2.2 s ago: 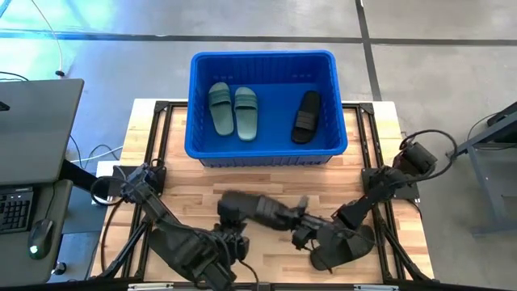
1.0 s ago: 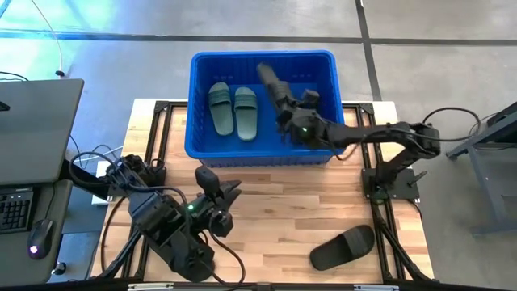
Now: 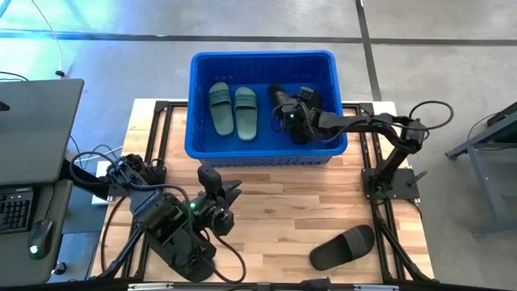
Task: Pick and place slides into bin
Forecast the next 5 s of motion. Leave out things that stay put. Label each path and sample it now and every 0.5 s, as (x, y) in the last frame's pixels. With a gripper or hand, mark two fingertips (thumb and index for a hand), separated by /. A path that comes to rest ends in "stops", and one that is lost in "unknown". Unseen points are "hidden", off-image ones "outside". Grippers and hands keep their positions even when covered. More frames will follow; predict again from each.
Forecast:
black slide sandal: (182, 253) (182, 253) (182, 253) (182, 253) (182, 253) (179, 248) (177, 243) (174, 237) (171, 234) (168, 228) (169, 228)
robot's left gripper: (241, 181)/(241, 188) (241, 184)/(241, 191) (241, 190)/(240, 197) (232, 218)/(230, 225) (200, 234)/(201, 241) (194, 255)/(195, 262) (192, 267)/(194, 274) (170, 245)/(173, 250) (171, 253)/(174, 259) (170, 243)/(173, 248) (172, 244)/(172, 245)
robot's right gripper: (285, 104)/(289, 96) (284, 106)/(290, 97) (282, 103)/(288, 94) (277, 112)/(284, 101) (278, 169)/(280, 155) (281, 175)/(283, 162) (282, 177)/(283, 164) (282, 177)/(283, 164) (282, 182)/(282, 169) stops

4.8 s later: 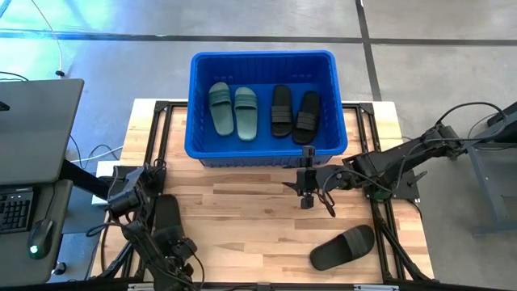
black slide sandal: (168, 228) (171, 229) (173, 229) (174, 230) (174, 230) (179, 229) (192, 228) (205, 227) (244, 226) (267, 179) (261, 123)
robot's left gripper: (170, 242)/(173, 247) (181, 248)/(181, 248) (192, 259)/(192, 260) (190, 264)/(190, 272) (183, 253)/(184, 261) (186, 254)/(187, 262) (188, 258)/(188, 258) (207, 259)/(208, 259) (229, 263)/(229, 263) (246, 220)/(246, 220) (257, 144)/(257, 144)
robot's right gripper: (282, 182)/(282, 169) (282, 182)/(282, 169) (282, 186)/(282, 172) (282, 188)/(282, 174) (283, 188)/(282, 175) (283, 188)/(283, 175) (283, 188)/(283, 175) (283, 188)/(283, 175) (293, 185)/(294, 173) (302, 191)/(303, 179) (306, 199)/(307, 186)

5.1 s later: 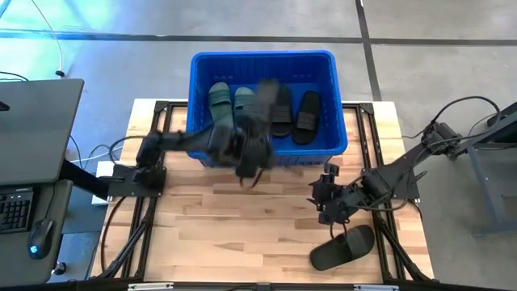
black slide sandal: (260, 116) (244, 124) (242, 125) stops
robot's left gripper: (256, 139)/(256, 139) (245, 133)/(245, 133) (257, 125)/(259, 127) (263, 125)/(266, 132) (276, 128)/(279, 135) (286, 125)/(288, 133) stops
robot's right gripper: (307, 199)/(308, 186) (308, 199)/(310, 187) (309, 199)/(311, 186) (315, 205)/(317, 193) (327, 233)/(331, 221) (328, 237)/(333, 226) (347, 239)/(353, 229) (348, 242)/(354, 232) (343, 248)/(349, 237) (348, 240)/(354, 231) (354, 238)/(356, 235)

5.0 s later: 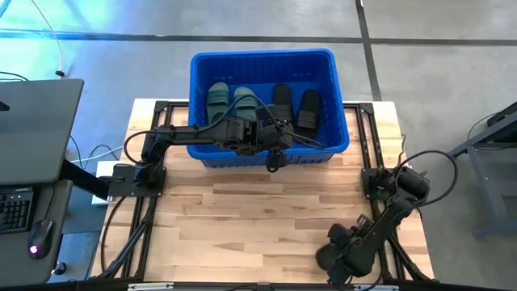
black slide sandal: (346, 247) (322, 247) (298, 214) (288, 153) (293, 118) (296, 119) stops
robot's left gripper: (283, 127)/(284, 134) (286, 134)/(286, 141) (259, 117)/(261, 126) (237, 117)/(238, 125) (235, 119)/(236, 128) (235, 118)/(236, 127) (236, 120)/(237, 129) (237, 124)/(238, 133) (237, 146)/(235, 155) (209, 152)/(206, 162) (192, 184)/(190, 193)
robot's right gripper: (354, 238)/(355, 236) (323, 235)/(323, 234) (294, 194)/(294, 193) (292, 131)/(292, 131) (306, 99)/(306, 99) (300, 108)/(302, 105) (288, 123)/(293, 116) (281, 113)/(286, 106) (292, 135)/(295, 128) (308, 159)/(308, 148) (329, 204)/(325, 195)

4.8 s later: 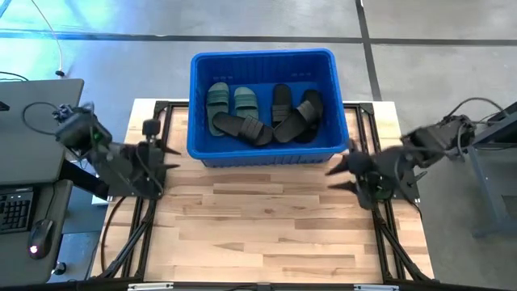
robot's left gripper: (183, 155)/(182, 165) (209, 202)/(206, 210) (231, 175)/(229, 183) (214, 175)/(212, 183) (210, 182)/(207, 190) (202, 181)/(200, 189) (193, 175)/(191, 183) (199, 178)/(198, 186) (200, 185)/(198, 192) stops
robot's right gripper: (327, 185)/(324, 174) (331, 206)/(326, 196) (325, 194)/(322, 185) (335, 196)/(331, 187) (334, 196)/(329, 188) (336, 198)/(331, 189) (334, 197)/(330, 188) stops

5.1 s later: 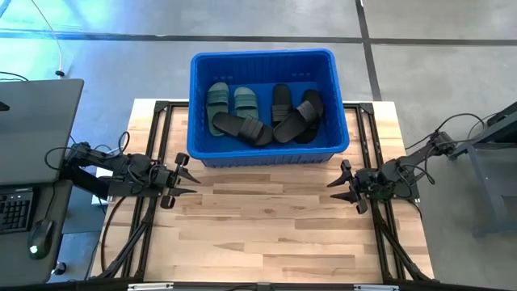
human hand: outside outside outside outside outside outside outside outside outside (11, 272)/(22, 255) (13, 251)/(27, 234)

